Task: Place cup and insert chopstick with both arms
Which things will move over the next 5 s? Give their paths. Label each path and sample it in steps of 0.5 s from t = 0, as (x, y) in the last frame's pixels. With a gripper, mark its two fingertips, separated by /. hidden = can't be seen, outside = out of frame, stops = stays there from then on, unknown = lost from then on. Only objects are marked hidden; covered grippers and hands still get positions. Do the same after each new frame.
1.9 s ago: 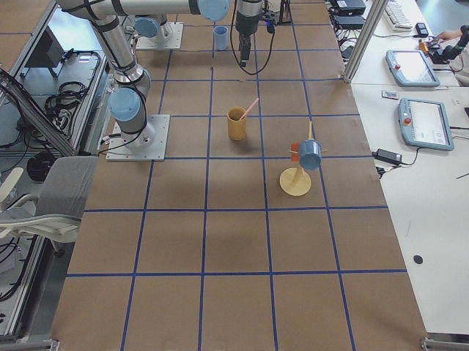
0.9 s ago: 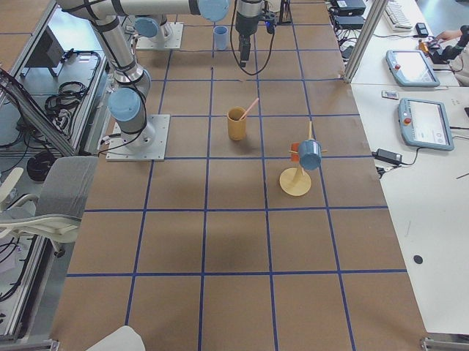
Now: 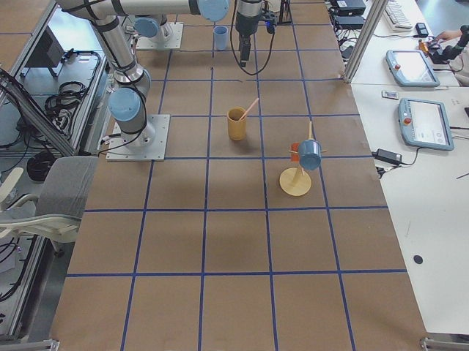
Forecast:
robot's right gripper: (242, 52)/(242, 67) (242, 52)/(242, 67) (242, 53)/(242, 67) (243, 52)/(243, 66) (251, 53)/(252, 67) (254, 60)/(255, 74) (259, 78)/(262, 93) (260, 93)/(264, 108) (257, 99)/(259, 110) (256, 103)/(257, 109) (255, 103)/(256, 107)

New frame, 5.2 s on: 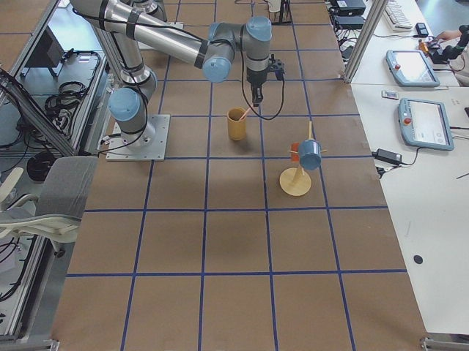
pink chopstick: (245, 115) (245, 115) (245, 114) (246, 112) (252, 98) (258, 92) (264, 87) stops
robot's left gripper: outside outside outside outside outside outside outside (219, 9)/(218, 18) (220, 25)/(218, 35) (221, 33)/(219, 40) (224, 35)/(224, 36)
robot's right gripper: (255, 103)/(256, 107) (256, 103)/(256, 106) (256, 103)/(256, 105) (260, 96)/(260, 98) (266, 82)/(267, 83) (273, 72)/(274, 73) (277, 68)/(277, 69) stops

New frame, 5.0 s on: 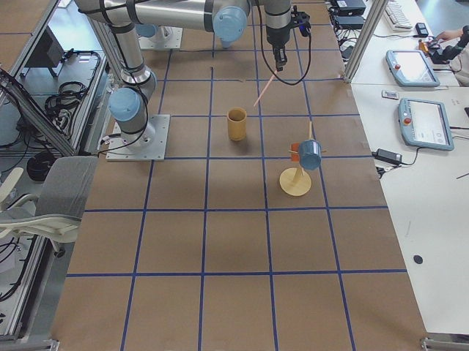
pink chopstick: (267, 87) (267, 87) (267, 87) (267, 86) (267, 85) (270, 73) (263, 63) (255, 52) (247, 45) (236, 47) (229, 49)
light blue cup: (224, 36) (223, 48) (223, 60) (222, 68) (221, 73) stops
robot's left gripper: (225, 35)/(225, 35) (236, 36)/(236, 37) (230, 58)/(230, 58) (222, 66)/(222, 68) (228, 54)/(228, 65) (225, 23)/(225, 35) (225, 7)/(224, 19) outside outside outside outside
robot's right gripper: (280, 69)/(280, 71) (280, 69)/(280, 71) (280, 69)/(280, 71) (280, 69)/(281, 71) (280, 67)/(281, 69) (282, 54)/(283, 56) (280, 43)/(281, 45) (269, 35)/(269, 36) (256, 26)/(255, 27) (243, 30)/(243, 32) (236, 34)/(236, 36)

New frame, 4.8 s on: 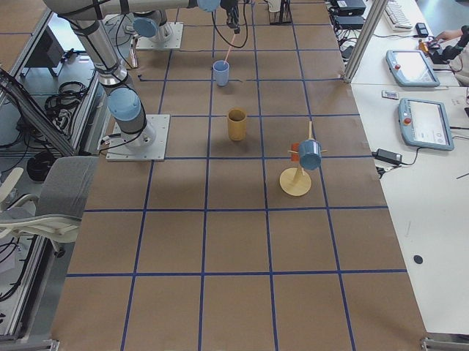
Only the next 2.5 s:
pink chopstick: (230, 48) (228, 51) (228, 61) (228, 67) stops
robot's right gripper: (239, 32)/(238, 34) (236, 36)/(235, 37) (234, 40)/(233, 42) (237, 32)/(234, 42) (245, 34)/(243, 48) (246, 52)/(246, 66)

